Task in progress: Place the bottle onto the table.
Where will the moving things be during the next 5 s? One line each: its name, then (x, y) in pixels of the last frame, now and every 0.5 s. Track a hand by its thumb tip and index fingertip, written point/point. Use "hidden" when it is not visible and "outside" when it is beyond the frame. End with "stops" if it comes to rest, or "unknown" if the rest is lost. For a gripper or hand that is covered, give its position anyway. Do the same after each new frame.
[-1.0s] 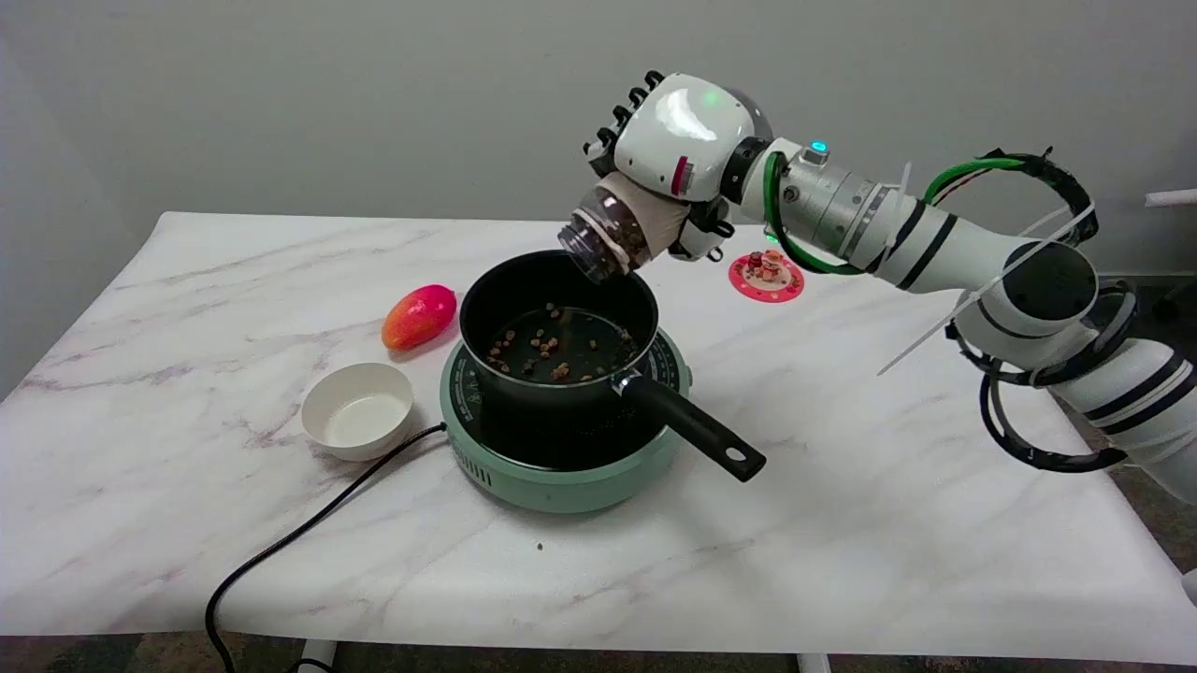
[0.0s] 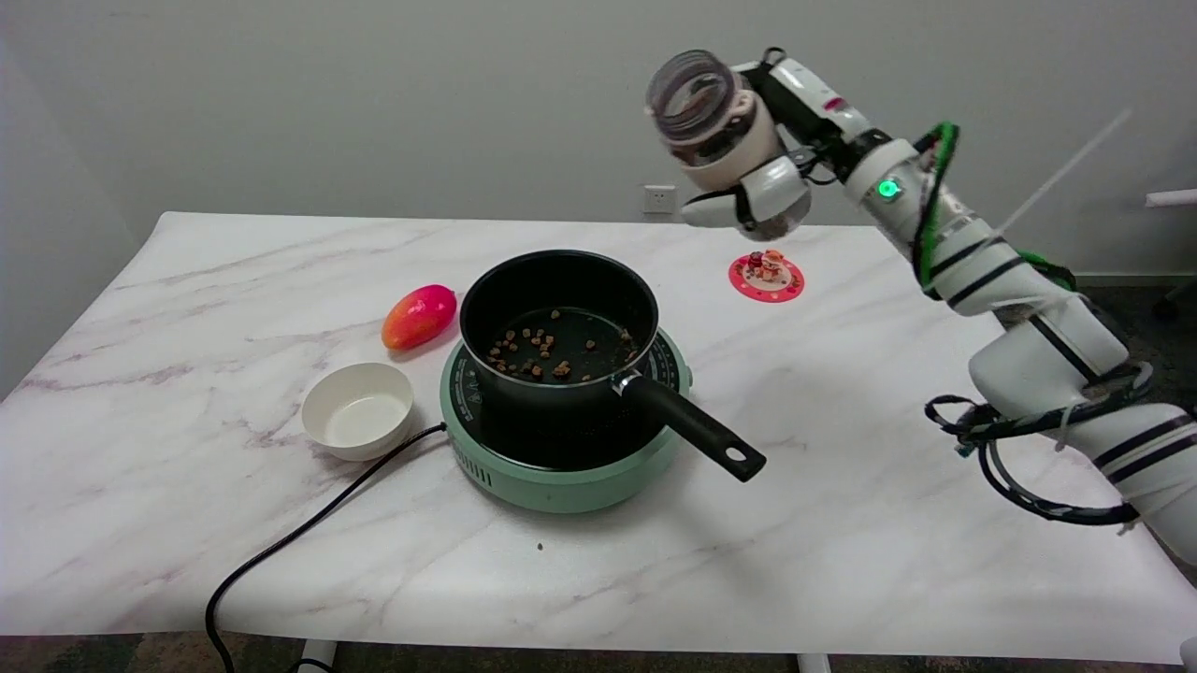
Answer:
clear bottle with beige sleeve: (729, 150) (863, 183) (920, 227) (900, 253) (883, 267) (873, 269) (881, 277) (886, 291) (888, 304) stops
five-fingered robot hand: (686, 213)/(707, 116) (808, 224)/(858, 153) (864, 250)/(921, 197) (844, 269)/(904, 220) (826, 279)/(888, 232) (816, 280)/(877, 234) (822, 284)/(886, 242) (829, 294)/(893, 255) (839, 311)/(908, 241) (840, 329)/(916, 227) (857, 345)/(926, 240)

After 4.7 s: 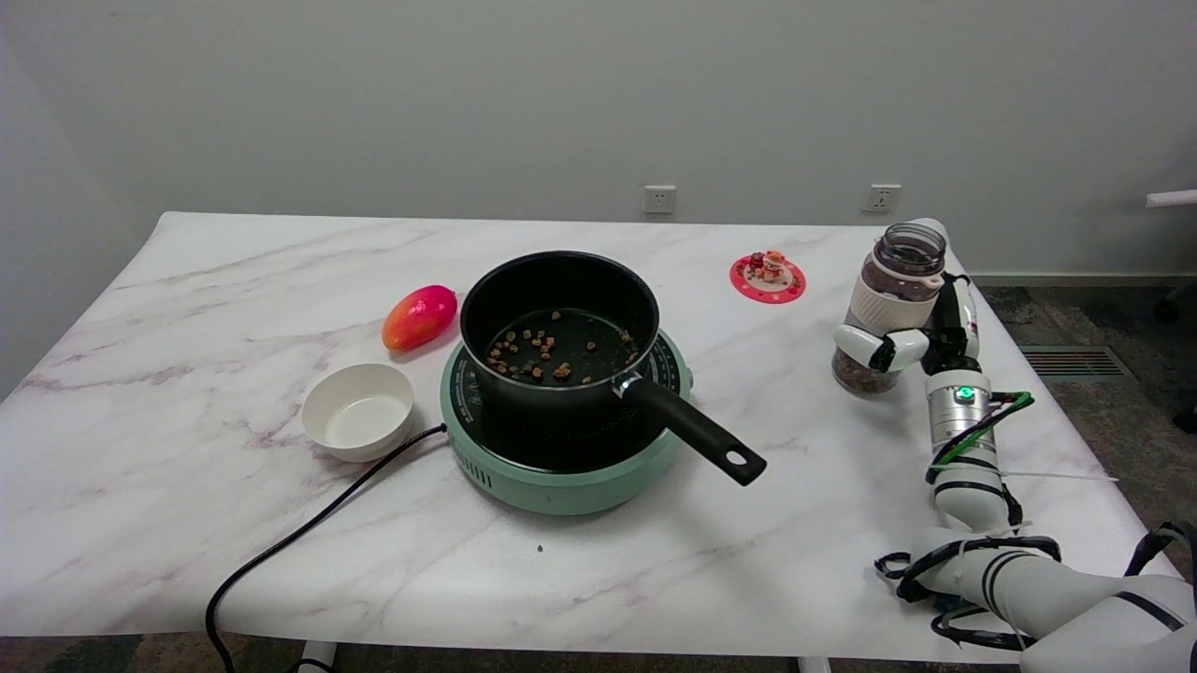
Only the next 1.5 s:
five-fingered robot hand: (838, 335)/(916, 226) (870, 351)/(932, 249) (903, 368)/(948, 272) (922, 378)/(958, 286)

